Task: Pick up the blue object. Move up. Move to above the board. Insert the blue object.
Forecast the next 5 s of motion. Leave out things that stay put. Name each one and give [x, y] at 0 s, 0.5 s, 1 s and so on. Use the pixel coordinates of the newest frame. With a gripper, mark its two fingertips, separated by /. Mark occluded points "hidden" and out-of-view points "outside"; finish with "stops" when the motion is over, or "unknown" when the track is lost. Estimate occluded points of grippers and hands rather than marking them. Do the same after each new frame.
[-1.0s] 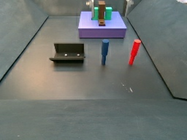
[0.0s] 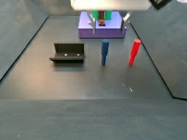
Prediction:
blue peg: [105, 52] [105, 52] [105, 52] [106, 52] [108, 53] [109, 53] [109, 51] [111, 32] [114, 6] hidden hidden
gripper: [94, 33]/[120, 33] [94, 42]/[118, 43] [95, 50]/[118, 50] [95, 51]/[118, 51] [102, 51]/[112, 51] [104, 50]/[114, 51] [103, 51]/[114, 51] [103, 40]/[114, 41] outside outside outside

